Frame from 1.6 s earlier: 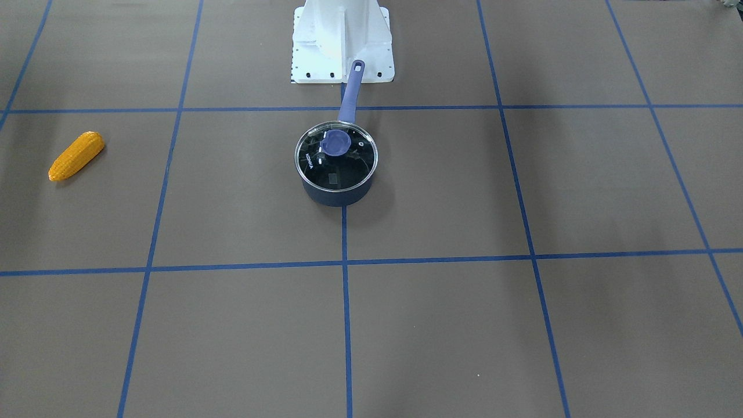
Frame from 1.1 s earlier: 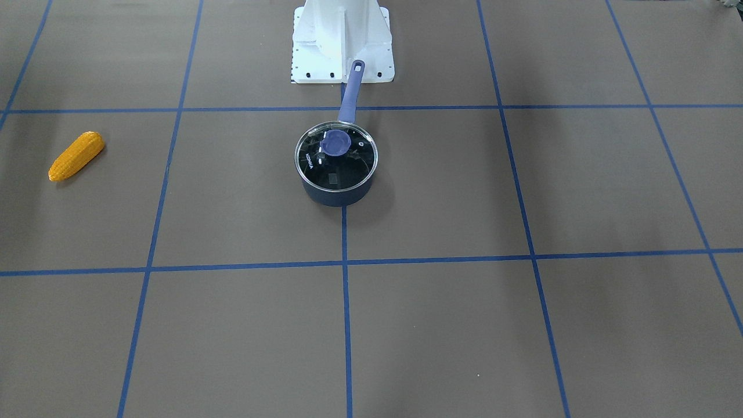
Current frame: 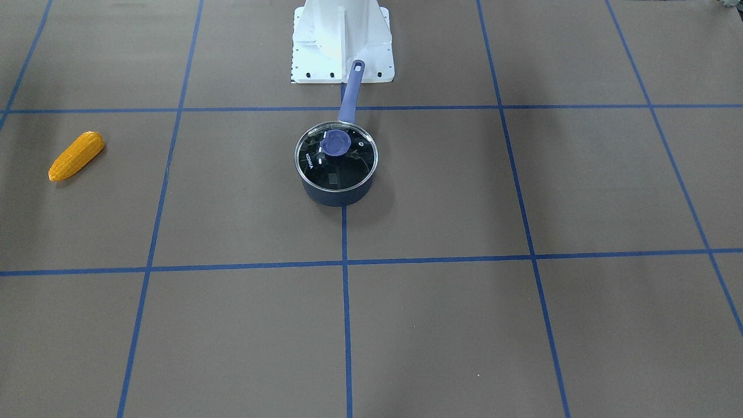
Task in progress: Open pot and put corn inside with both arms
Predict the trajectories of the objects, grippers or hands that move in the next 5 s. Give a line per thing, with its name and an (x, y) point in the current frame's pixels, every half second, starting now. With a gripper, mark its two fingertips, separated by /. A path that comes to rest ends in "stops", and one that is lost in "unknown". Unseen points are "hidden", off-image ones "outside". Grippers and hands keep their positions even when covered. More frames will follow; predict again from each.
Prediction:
robot's left gripper: outside outside outside/(707, 141) (652, 162)/(607, 152) (525, 153)/(480, 152) (412, 136)/(365, 136) (362, 144)/(315, 142) (354, 139)/(312, 132) (355, 144)/(314, 134) (349, 147)/(310, 137) (345, 150)/(313, 141)
robot's right gripper: outside outside outside outside outside (2, 184)/outside stops

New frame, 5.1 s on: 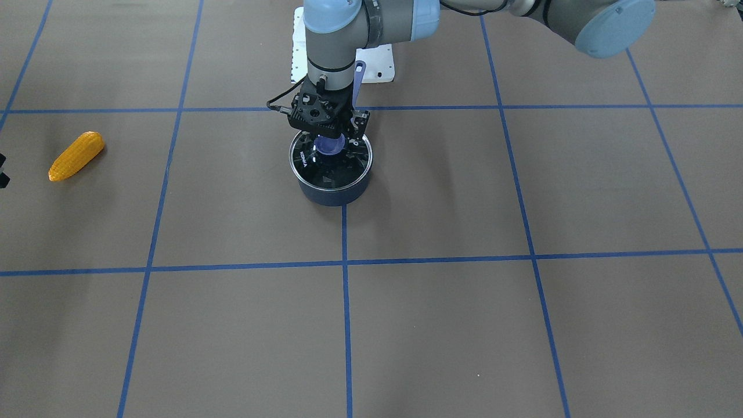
glass lid with blue knob: (331, 157) (331, 157) (333, 156) (346, 150) (360, 144) (423, 160) (487, 176) (551, 192) (561, 200) (567, 205) (568, 208)
robot's left gripper: (344, 150)/(313, 141) (345, 150)/(313, 142) (343, 150)/(315, 142) (339, 142)/(312, 134) (375, 135)/(346, 126) (470, 151)/(442, 140) (557, 166)/(528, 153) (570, 189)/(546, 174) (575, 198)/(551, 183) (590, 205)/(567, 190) (596, 208)/(567, 190)
robot's right gripper: (6, 184)/outside (6, 184)/outside (7, 184)/outside (8, 184)/outside (11, 184)/outside (38, 185)/outside (84, 186)/(40, 187) (90, 183)/(46, 185) stops

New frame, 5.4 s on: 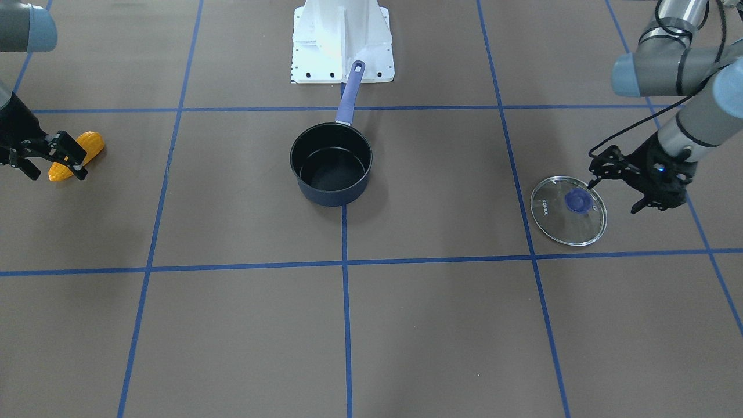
yellow corn cob: (75, 156) (75, 156) (75, 156) (75, 156) (74, 157) (74, 158) (75, 159) (75, 160) (98, 163) (143, 167) (189, 172)
robot's left gripper: (627, 211)/(587, 189) (717, 209)/(670, 186) outside/(730, 177) outside/(733, 176) outside/(733, 175) outside/(733, 174) outside/(732, 174) outside/(732, 174) outside/(733, 174) outside outside
robot's right gripper: (85, 178)/(41, 178) (55, 161)/(13, 155) (86, 159)/(46, 151) (103, 158)/(67, 151) (103, 158)/(69, 151) (105, 157)/(70, 150) (97, 154)/(61, 147) (95, 160)/(61, 152) (99, 162)/(83, 158) (121, 162)/(107, 160) (211, 164)/(195, 163)

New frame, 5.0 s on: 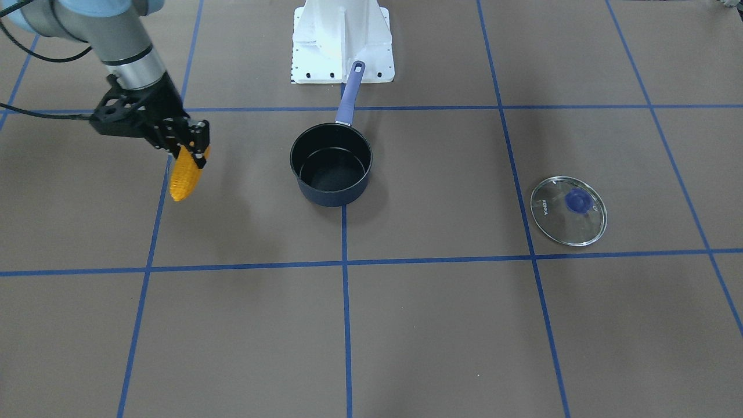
yellow corn cob: (186, 172) (233, 169) (279, 166) (324, 163) stops
robot's right gripper: (202, 167)/(186, 165) (303, 135)/(286, 134) (324, 142)/(308, 141) (331, 143)/(309, 141) (334, 151)/(290, 148) (198, 202)/(143, 202) (46, 215)/outside outside outside stops

